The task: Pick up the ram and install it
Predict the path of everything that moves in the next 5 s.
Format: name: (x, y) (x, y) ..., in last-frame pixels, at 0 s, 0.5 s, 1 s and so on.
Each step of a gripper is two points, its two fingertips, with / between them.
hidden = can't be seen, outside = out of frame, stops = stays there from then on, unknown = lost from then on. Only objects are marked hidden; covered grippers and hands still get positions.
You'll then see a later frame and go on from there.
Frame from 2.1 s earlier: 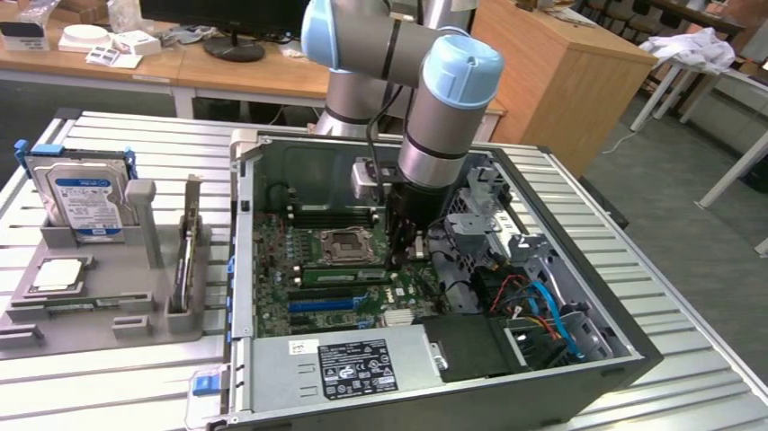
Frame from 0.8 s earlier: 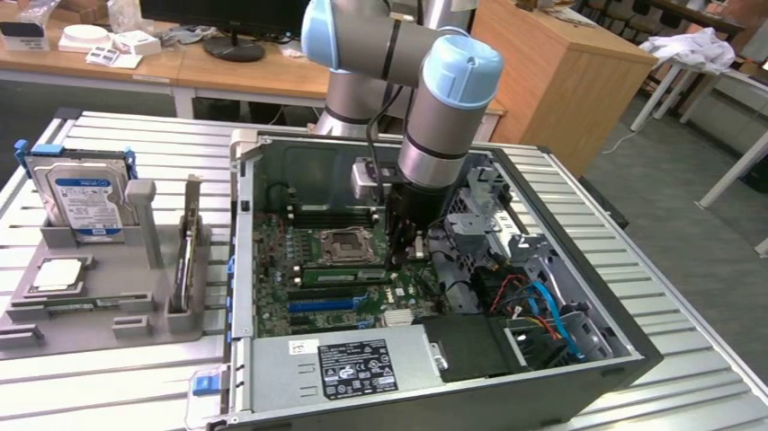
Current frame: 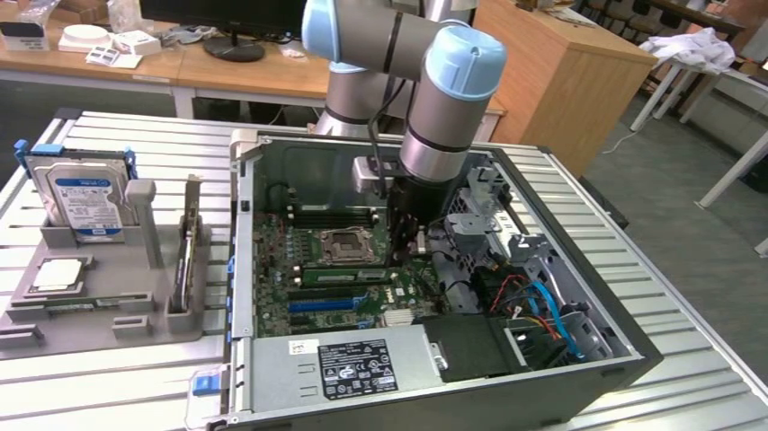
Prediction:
gripper: (392, 266)/(392, 266) (393, 263)/(393, 264) (393, 263)/(393, 264) (390, 263)/(391, 264) (382, 264)/(383, 264) (373, 264)/(373, 264) (363, 264)/(363, 265) (355, 264)/(356, 265) (349, 265)/(349, 265) (340, 265)/(340, 265) (338, 265)/(338, 265)

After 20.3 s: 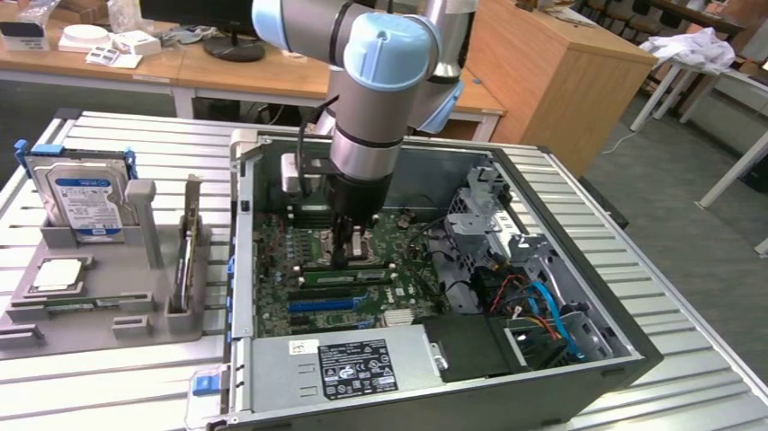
gripper: (337, 267)/(337, 268) (338, 263)/(338, 263) (339, 258)/(339, 258) (340, 254)/(340, 254) (341, 250)/(341, 251) (341, 248)/(341, 249) (341, 247)/(341, 248) (342, 244)/(342, 244) (343, 239)/(343, 239) stops

